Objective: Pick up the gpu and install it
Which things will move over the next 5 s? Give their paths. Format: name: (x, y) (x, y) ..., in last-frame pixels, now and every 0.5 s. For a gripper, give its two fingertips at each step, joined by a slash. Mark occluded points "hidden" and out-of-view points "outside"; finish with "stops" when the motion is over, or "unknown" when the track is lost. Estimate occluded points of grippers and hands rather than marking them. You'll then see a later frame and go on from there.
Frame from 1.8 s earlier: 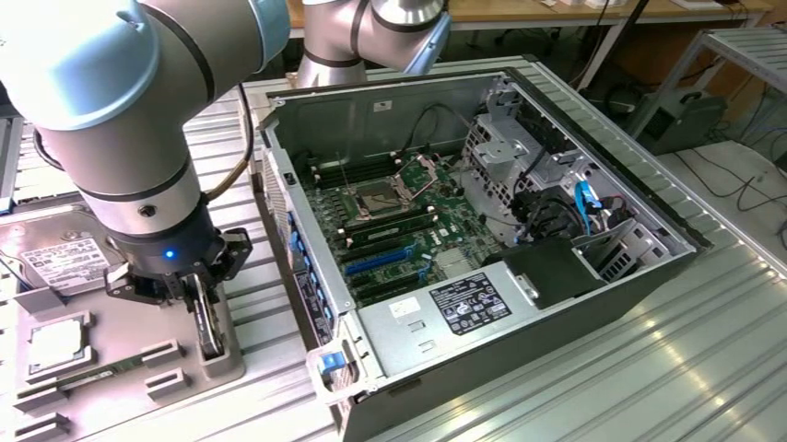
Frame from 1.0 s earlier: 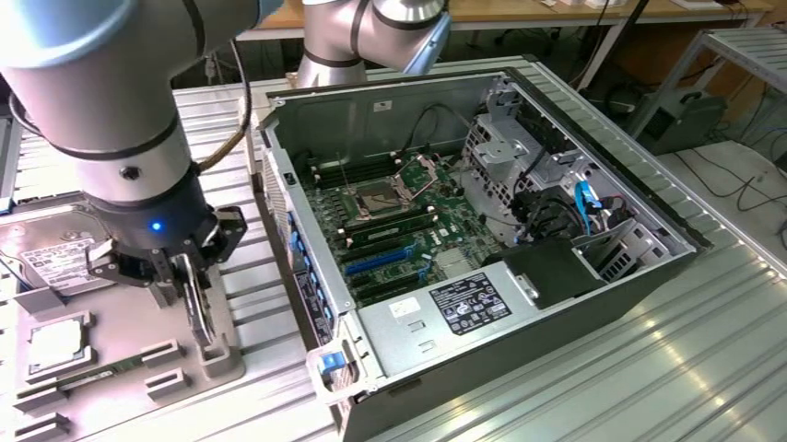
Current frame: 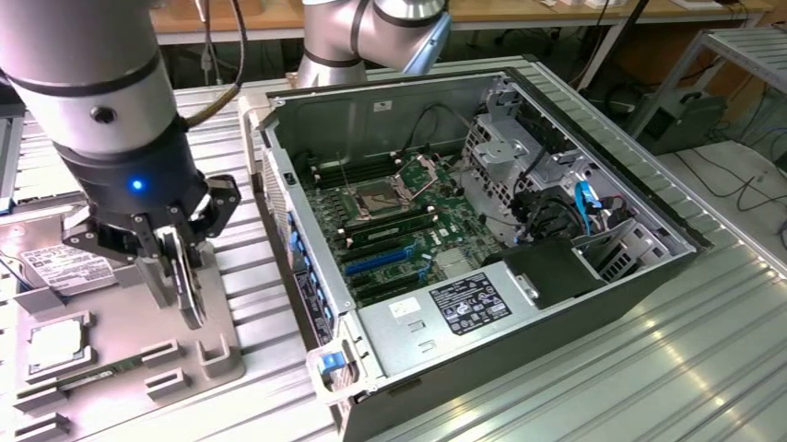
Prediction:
graphics card with black fan: (183, 275) (176, 260) (167, 239) (158, 218) (149, 195) (143, 178) (140, 171) (149, 169) (162, 167) (202, 160) (275, 149)
gripper: (194, 257)/(174, 263) (188, 244)/(167, 250) (180, 225)/(158, 231) (174, 209)/(150, 215) (166, 191)/(141, 197) (158, 170)/(131, 176) (156, 166)/(129, 172) (164, 165)/(137, 171) (180, 162)/(154, 168) (211, 157)/(186, 162) (290, 145)/(268, 150)

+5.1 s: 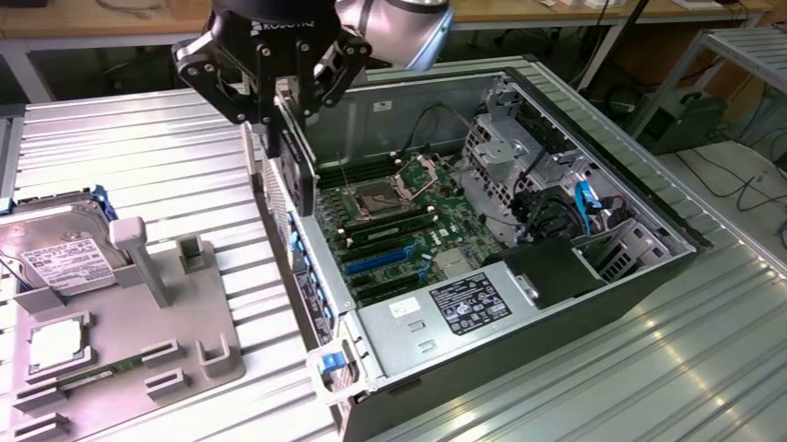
graphics card with black fan: (290, 147) (314, 144) (338, 141) (362, 138) (376, 135) (383, 134) (390, 133) (397, 133) (405, 131) (413, 130) (421, 128)
gripper: (300, 143)/(279, 148) (355, 134)/(336, 138) (364, 133)/(345, 137) (371, 131)/(353, 135) (377, 130)/(359, 134) (385, 129)/(367, 133) (392, 128)/(374, 131) (398, 127)/(380, 130) (405, 126)/(387, 129) (415, 124)/(397, 127) (422, 123)/(405, 126)

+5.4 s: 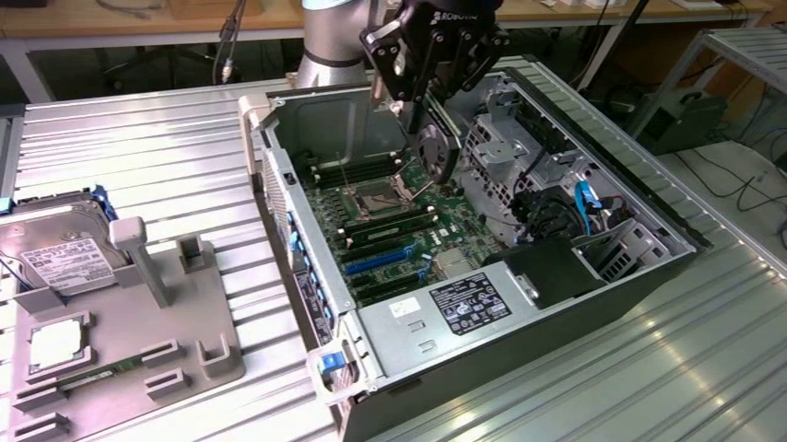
graphics card with black fan: (429, 126) (435, 126) (442, 124) (450, 122) (457, 121) stops
gripper: (427, 122)/(410, 125) (435, 121)/(419, 124) (443, 119)/(427, 122) (451, 118)/(435, 121) (459, 117)/(444, 119) (465, 116)/(449, 118) stops

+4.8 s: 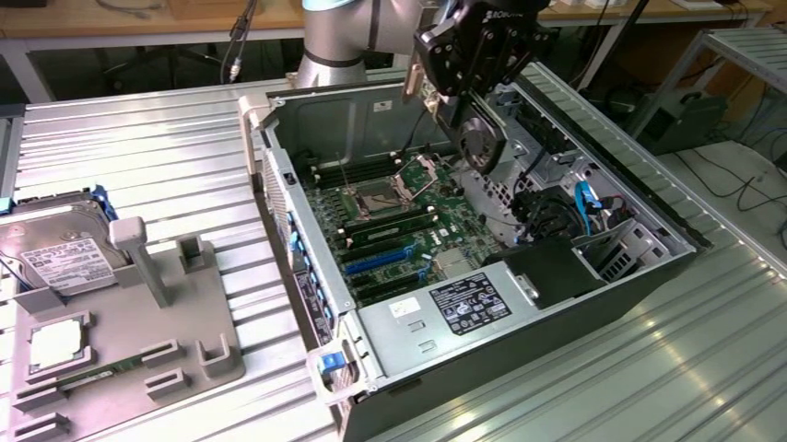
graphics card with black fan: (464, 119) (462, 119) (461, 117) (460, 116) (459, 116) (457, 114) (455, 113) (454, 111) stops

